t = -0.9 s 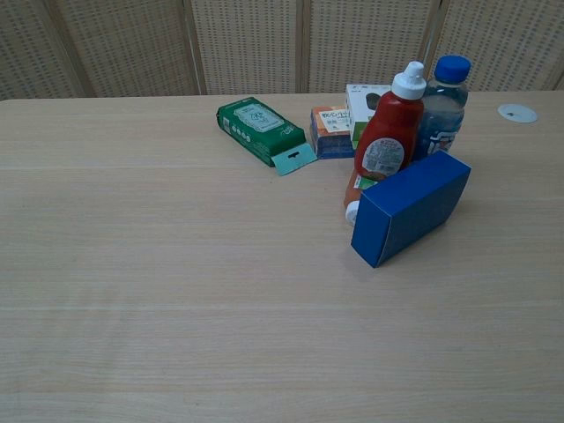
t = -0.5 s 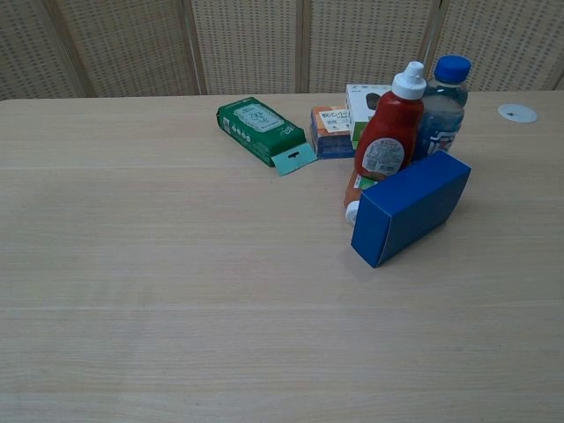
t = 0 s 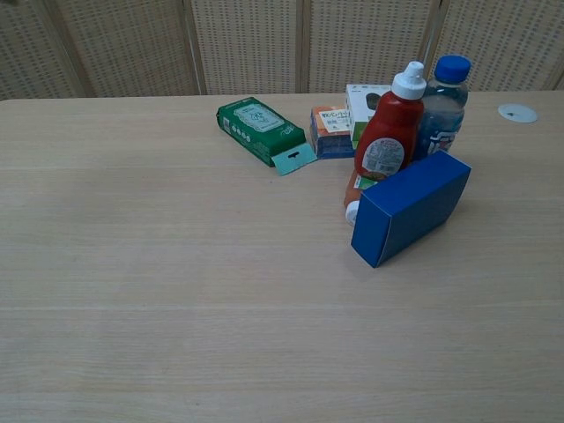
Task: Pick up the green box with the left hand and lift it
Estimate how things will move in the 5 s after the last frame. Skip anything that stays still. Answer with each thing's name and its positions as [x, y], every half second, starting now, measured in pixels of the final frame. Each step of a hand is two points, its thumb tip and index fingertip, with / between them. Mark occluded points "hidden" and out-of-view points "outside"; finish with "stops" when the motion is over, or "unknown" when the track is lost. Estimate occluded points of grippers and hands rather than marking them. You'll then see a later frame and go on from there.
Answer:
green box with hang tab: [264, 134] [264, 134] [264, 134] [264, 134] [264, 134] [264, 134] [264, 134] [264, 138] [254, 160] [248, 173] [248, 173]
five-fingered robot hand: outside [150, 97]/[180, 25] [215, 136]/[235, 76] [249, 164]/[266, 111] [249, 176]/[267, 125] [227, 182]/[248, 139] [252, 181]/[269, 132] [256, 186]/[275, 134] [227, 200]/[258, 150] [168, 182]/[218, 123] [182, 174]/[245, 118]

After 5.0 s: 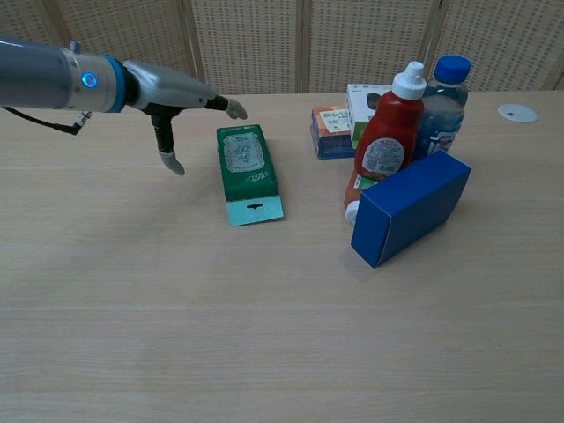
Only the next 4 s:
green box with hang tab: [248, 173] [250, 174] [250, 174] [251, 172] [251, 173] [246, 172] [245, 130] hidden hidden
five-fingered robot hand: [182, 174]/[245, 118] [232, 188]/[299, 143] [231, 189]/[288, 148] [222, 188]/[281, 144] [227, 193]/[288, 153] [227, 193]/[274, 160] [230, 157]/[268, 113] outside outside

